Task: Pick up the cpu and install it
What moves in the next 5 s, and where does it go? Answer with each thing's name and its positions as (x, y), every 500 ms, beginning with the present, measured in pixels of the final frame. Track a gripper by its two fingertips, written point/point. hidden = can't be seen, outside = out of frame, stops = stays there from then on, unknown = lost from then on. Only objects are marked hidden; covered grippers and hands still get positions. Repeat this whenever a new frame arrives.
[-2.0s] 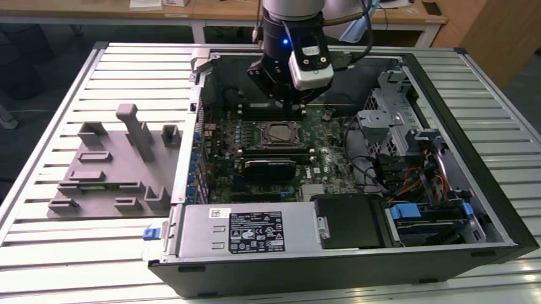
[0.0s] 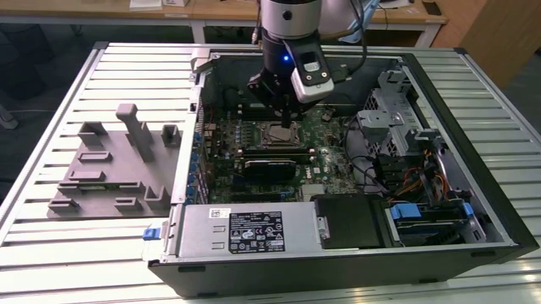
gripper: (287, 125)/(286, 125) (286, 126)/(286, 126) (286, 129)/(285, 128) (285, 131)/(284, 131) (281, 134)/(281, 134) (281, 135)/(281, 135) (279, 135)/(279, 135) (278, 137)/(277, 137) (277, 137)/(276, 137) (274, 137)/(274, 137) (272, 137)/(272, 137)

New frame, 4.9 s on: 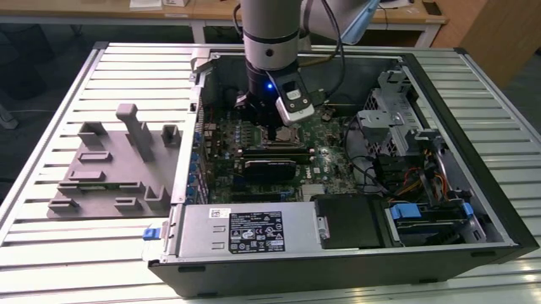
gripper: (272, 137)/(272, 137) (272, 136)/(272, 136) (272, 138)/(272, 138) (270, 138)/(270, 138) (268, 139)/(267, 139) (267, 142)/(267, 142) (266, 141)/(266, 141) (265, 141)/(265, 141) (263, 142)/(263, 142) stops

